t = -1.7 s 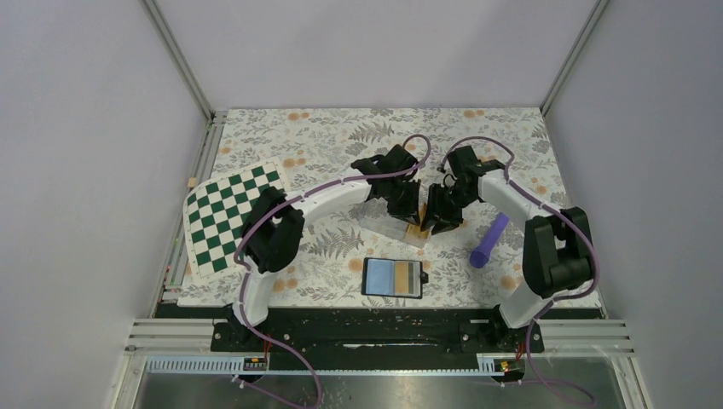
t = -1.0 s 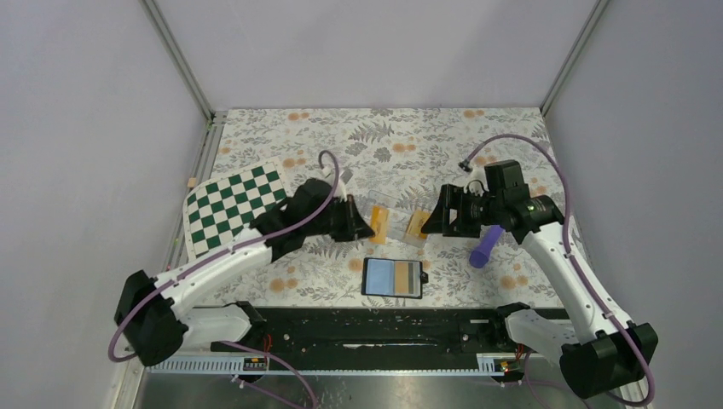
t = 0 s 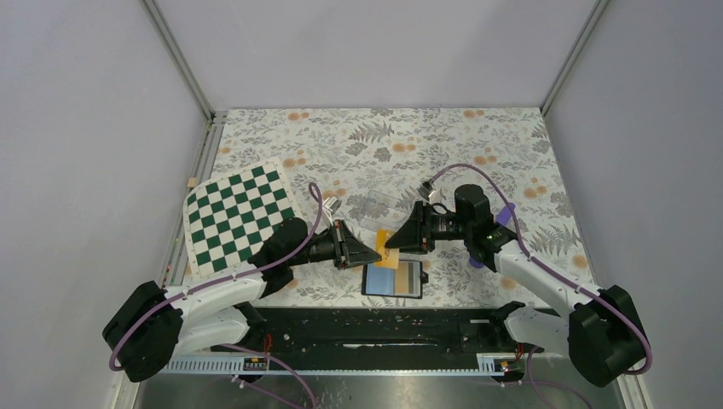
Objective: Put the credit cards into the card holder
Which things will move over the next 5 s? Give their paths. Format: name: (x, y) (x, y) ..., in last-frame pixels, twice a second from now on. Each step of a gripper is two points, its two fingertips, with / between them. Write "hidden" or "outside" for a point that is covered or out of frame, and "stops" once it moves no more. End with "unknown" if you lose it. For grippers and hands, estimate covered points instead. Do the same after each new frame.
orange credit card: (387, 250) (389, 251) (396, 260) (400, 266) (399, 267) (397, 267) (396, 273) (398, 278) (400, 282) stops
robot's left gripper: (381, 256)/(381, 256) (382, 255)/(382, 255) (369, 257)/(372, 253) (353, 282)/(356, 280) (356, 281)/(358, 281) (359, 281)/(359, 281) (363, 285)/(363, 284) stops
robot's right gripper: (386, 244)/(389, 247) (388, 245)/(388, 245) (397, 256)/(397, 256) (404, 263)/(404, 263) (400, 260)/(400, 260) (396, 262)/(396, 262) (396, 270)/(396, 270) (396, 276)/(396, 276) (397, 281)/(397, 281) stops

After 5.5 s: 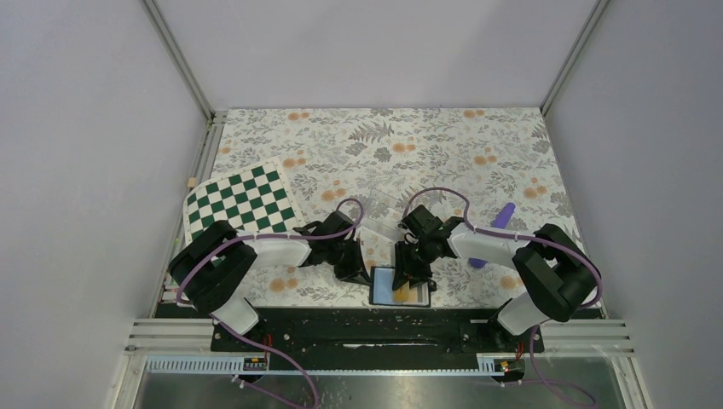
robot's left gripper: (370, 283)/(370, 282) (370, 282)/(371, 282) (373, 283)/(373, 283) (375, 283)/(375, 283) (375, 283)/(376, 283) (374, 283)/(375, 283) (374, 283)/(374, 283) (359, 280)/(367, 279) (364, 291)/(372, 288) (376, 284)/(383, 281) (384, 278)/(391, 276)
robot's right gripper: (394, 288)/(401, 289) (392, 287)/(410, 287) (397, 288)/(417, 288) (391, 287)/(408, 287) (381, 286)/(398, 287) (393, 289)/(413, 289) (390, 289)/(398, 289) (389, 288)/(402, 287) (413, 294)/(413, 294) (408, 295)/(408, 295) (407, 293)/(407, 293)

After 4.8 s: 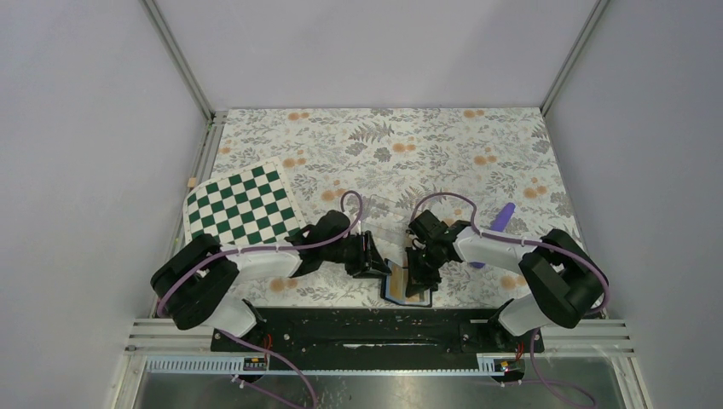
orange credit card: (396, 281) (391, 282) (377, 281) (363, 281) (355, 280) (355, 281) (361, 283) hidden hidden hidden hidden
black folding card holder: (407, 284) (403, 284) (388, 282) (375, 282) (367, 281) (366, 282) (369, 284) stops
robot's left gripper: (385, 275)/(391, 272) (386, 282)/(389, 281) (366, 281)/(367, 281) (349, 281)/(350, 281) (347, 280)/(348, 280) (348, 280)/(349, 280) (352, 277)/(359, 277) (374, 283)/(382, 282) (374, 284)/(377, 284) (368, 290)/(368, 290) (363, 289)/(366, 289)
robot's right gripper: (408, 294)/(408, 294) (407, 293)/(407, 293) (402, 281)/(414, 280) (397, 284)/(414, 280) (386, 285)/(406, 280) (391, 278)/(397, 276) (395, 282)/(395, 282) (396, 284)/(396, 284) (393, 285)/(393, 285) (383, 287)/(383, 287) (368, 285)/(381, 285)

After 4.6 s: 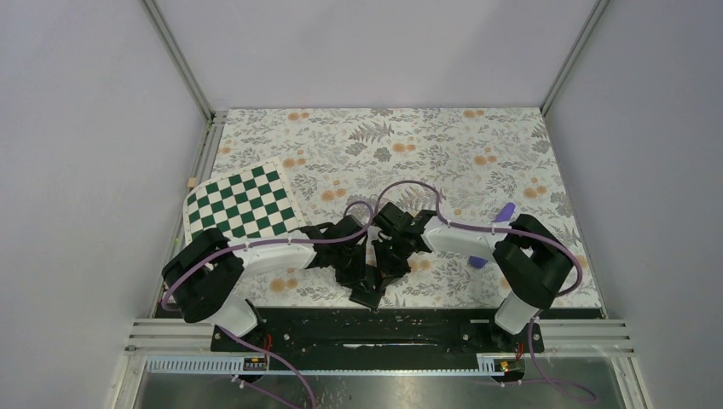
robot's right gripper: (378, 287)/(378, 287) (367, 283)/(382, 283) (375, 272)/(379, 273) (379, 278)/(381, 278) stops

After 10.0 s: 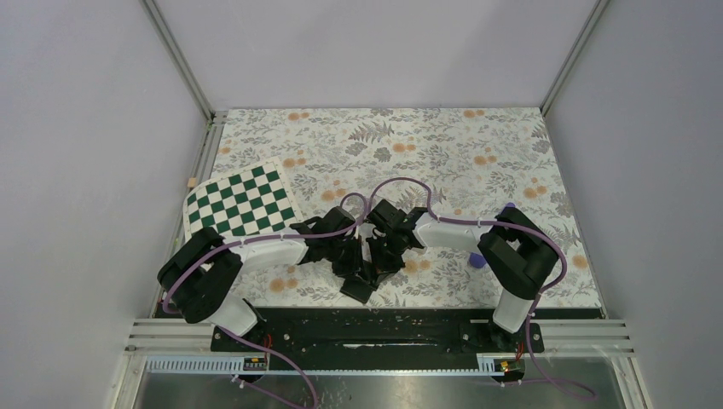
robot's left gripper: (367, 280)/(367, 280) (365, 277)/(365, 277) (363, 277)/(363, 277) (364, 278)/(364, 278) (364, 279)/(365, 279) (363, 279)/(363, 279) (361, 279)/(361, 279) (361, 278)/(361, 278) (348, 279)/(351, 279) stops
robot's right gripper: (374, 283)/(374, 283) (372, 279)/(372, 279) (370, 277)/(370, 277) (366, 276)/(366, 276) (368, 279)/(368, 279) (367, 281)/(367, 281) (367, 283)/(367, 283) (367, 284)/(367, 284) (362, 283)/(362, 283) stops

